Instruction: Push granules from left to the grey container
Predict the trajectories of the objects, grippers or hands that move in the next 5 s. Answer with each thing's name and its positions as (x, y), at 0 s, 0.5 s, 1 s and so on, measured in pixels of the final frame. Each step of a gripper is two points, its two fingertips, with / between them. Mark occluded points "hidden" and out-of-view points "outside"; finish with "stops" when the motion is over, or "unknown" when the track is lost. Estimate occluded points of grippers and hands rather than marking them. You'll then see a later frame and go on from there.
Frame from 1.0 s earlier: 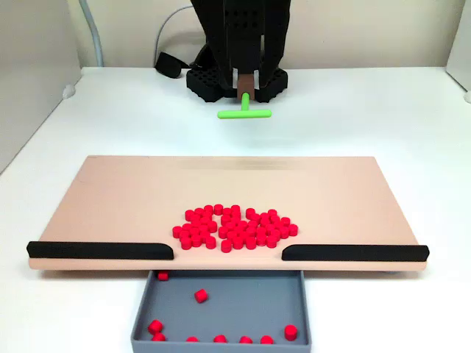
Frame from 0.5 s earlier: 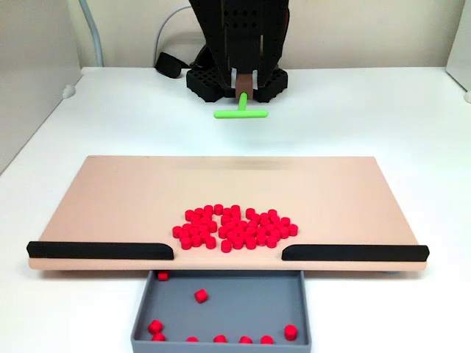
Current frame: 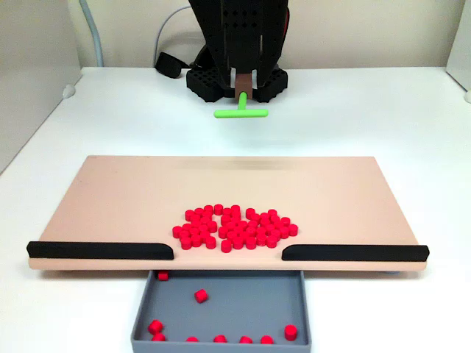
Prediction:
green T-shaped pusher with brown handle: (242, 99) (241, 99) (241, 99) (245, 98) (269, 93) (293, 89) (319, 103) (348, 146) (365, 181) (362, 201) (354, 212)
gripper: (233, 85)/(244, 85) (231, 85)/(242, 85) (231, 85)/(242, 85) (235, 85)/(246, 85) (268, 89)/(279, 90) (302, 77)/(311, 80) (339, 88)/(346, 91) (382, 139)/(388, 144) (400, 169)/(405, 176) (391, 189)/(396, 196) (386, 201)/(391, 208)

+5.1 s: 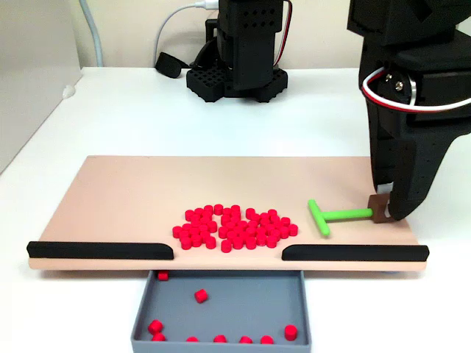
green T-shaped pusher with brown handle: (352, 214) (338, 218) (326, 221) (314, 225) (301, 229) (292, 234) (283, 240) (277, 238) (275, 212) (243, 138) (252, 95)
pile of red granules: (233, 228) (233, 228) (232, 228) (229, 229) (224, 230) (220, 230) (217, 230) (214, 228) stops
gripper: (385, 201)/(390, 209) (370, 208)/(374, 216) (356, 209)/(360, 217) (344, 211)/(349, 219) (330, 214)/(335, 222) (322, 215)/(328, 223) (309, 219)/(317, 227) (294, 222)/(305, 228) (296, 189)/(308, 192) (235, 112)/(246, 113) (241, 80)/(253, 80)

